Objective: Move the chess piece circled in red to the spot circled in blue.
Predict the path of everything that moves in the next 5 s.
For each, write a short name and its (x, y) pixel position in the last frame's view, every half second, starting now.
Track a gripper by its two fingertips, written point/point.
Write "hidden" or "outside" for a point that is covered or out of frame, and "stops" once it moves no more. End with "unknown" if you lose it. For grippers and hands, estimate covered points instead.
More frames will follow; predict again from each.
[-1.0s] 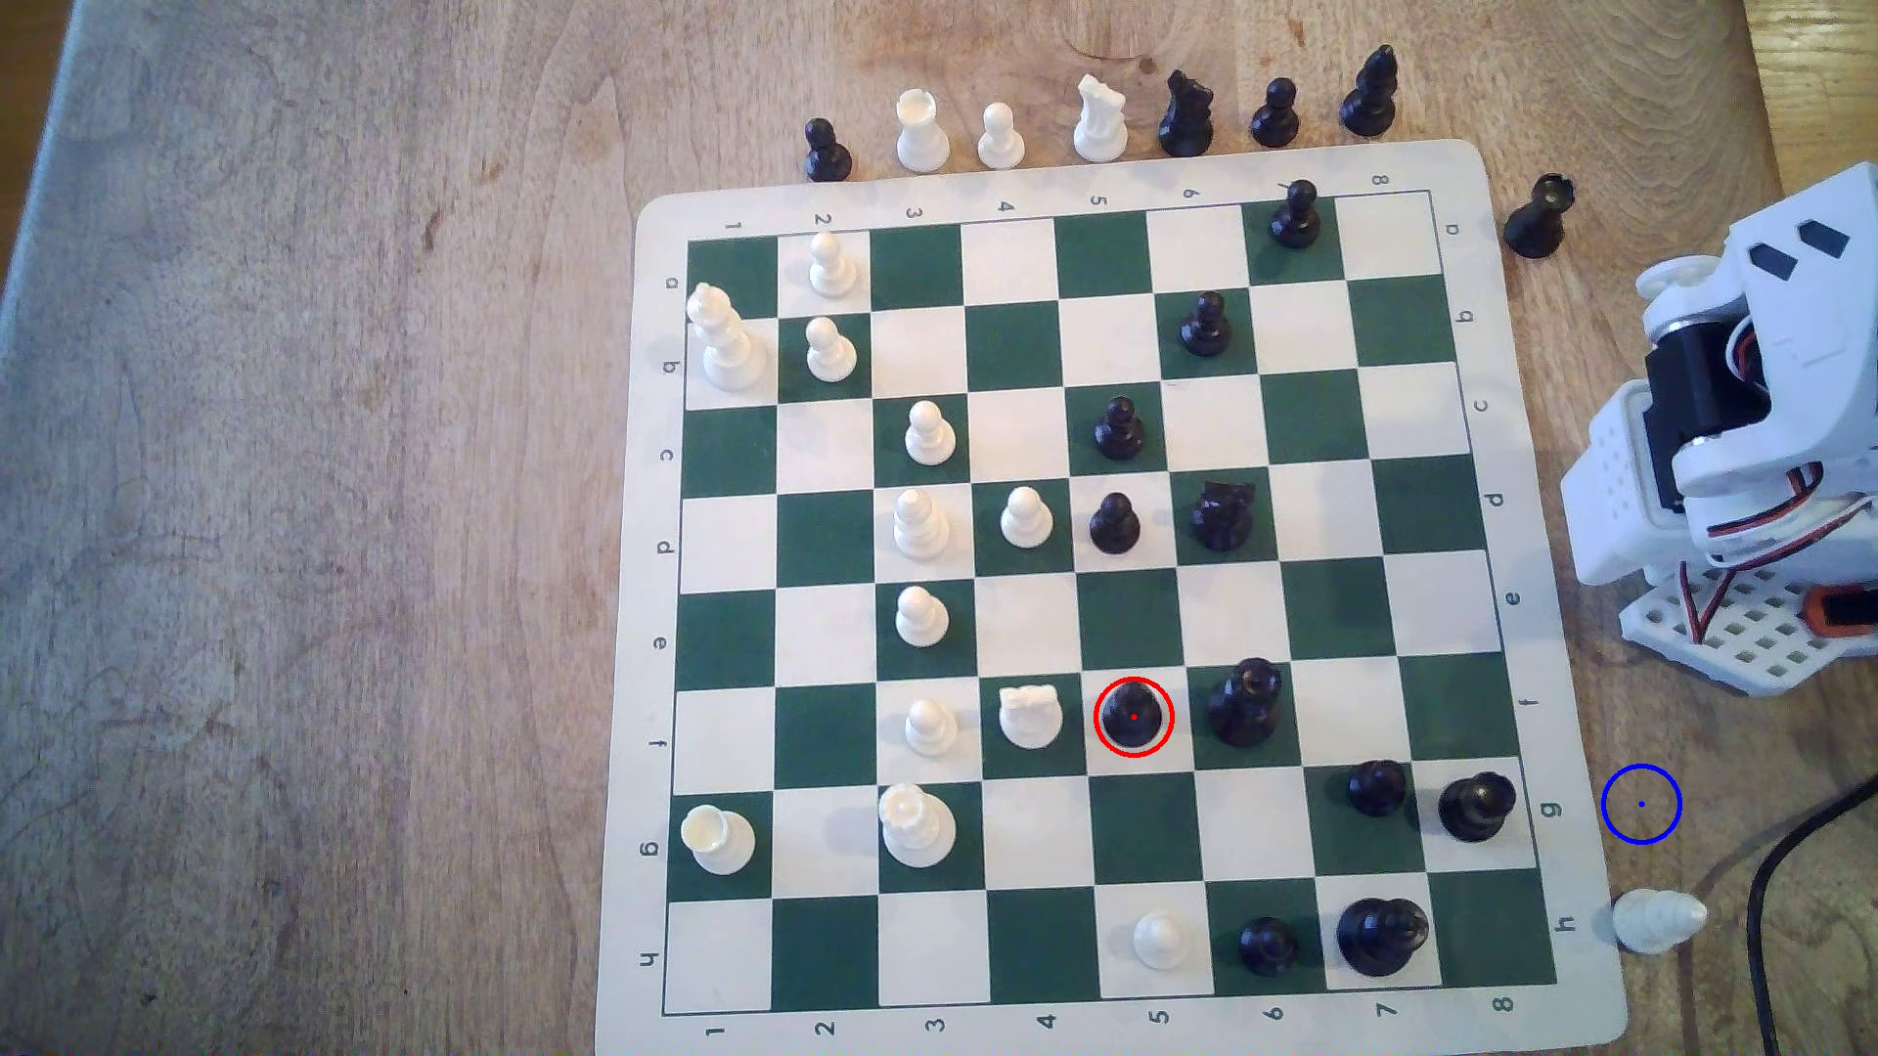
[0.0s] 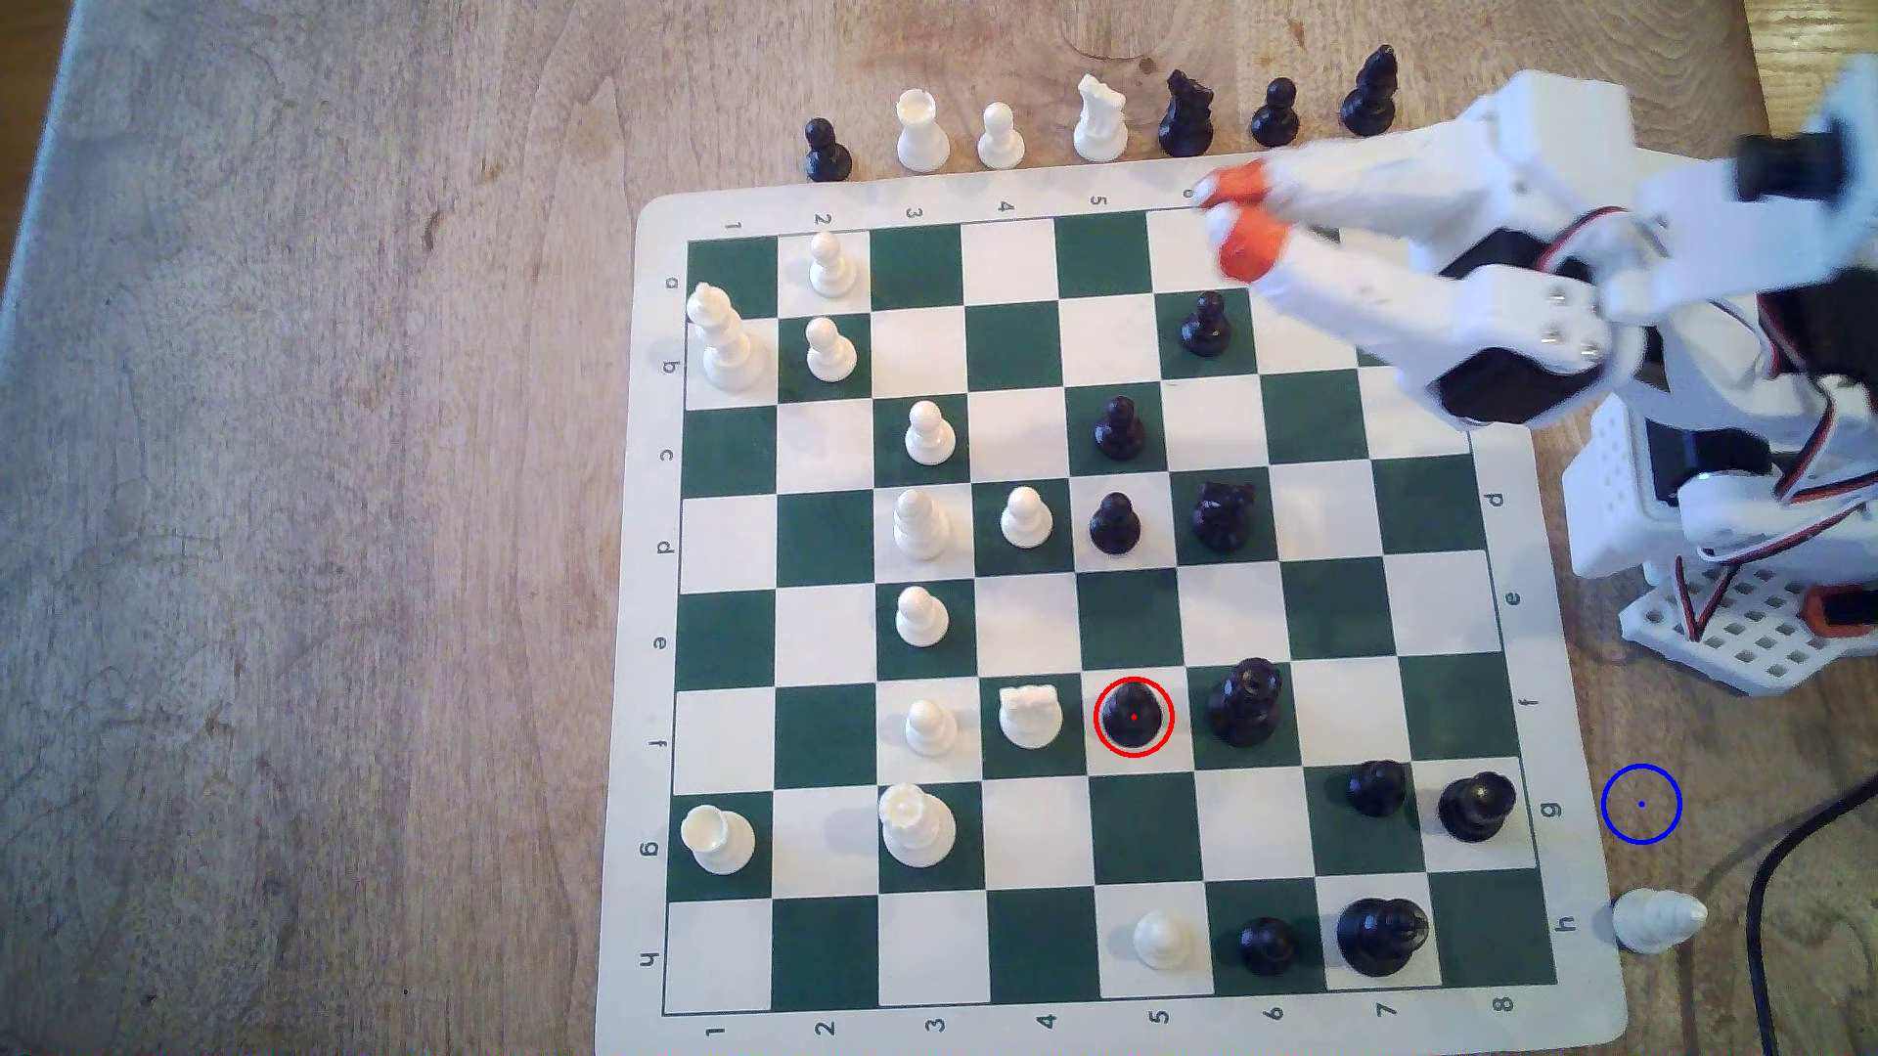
black chess pawn: (1133, 713) (1133, 713) (1133, 713) (1133, 713) (1133, 713) (1133, 713) (1133, 713) (1133, 713) (1135, 711) (1155, 700) (1204, 669)
gripper: (1183, 282)/(1183, 281) (1150, 513)/(1140, 470) (1193, 653)/(1172, 611) (1180, 693)/(1160, 656) (1146, 701)/(1121, 652) (1132, 722)/(1113, 686) (1123, 724)/(1106, 694) (1127, 724)/(1121, 714) (1126, 726)/(1107, 690) (1140, 721)/(1125, 693) (1157, 690)/(1148, 671)

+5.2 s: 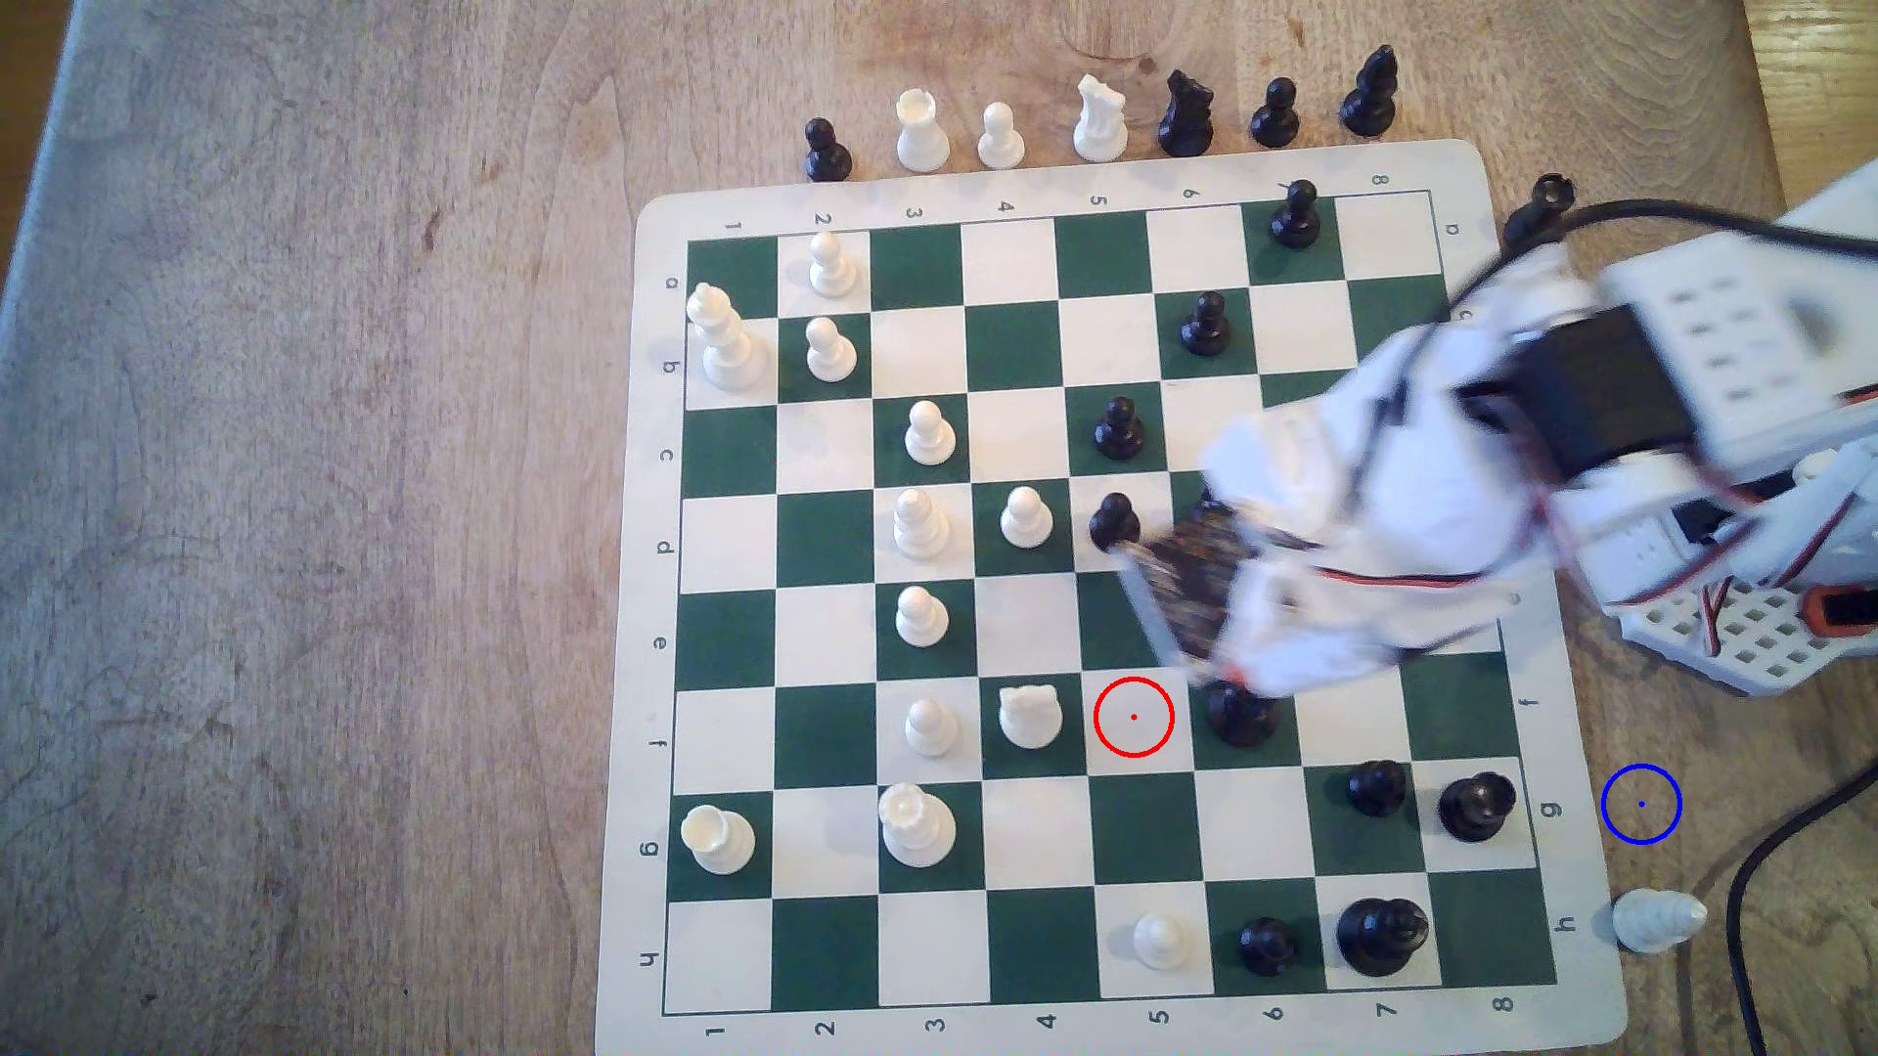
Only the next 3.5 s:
black chess pawn: (1224, 657) (1383, 701) (1542, 745) (1642, 782) (1644, 794) stops
gripper: (1235, 668)/(1224, 649) (1510, 746)/(1490, 732) (1661, 732)/(1639, 723) (1679, 759)/(1656, 755) (1695, 765)/(1673, 763) (1686, 764)/(1665, 763) (1689, 765)/(1654, 763) (1674, 761)/(1616, 756)

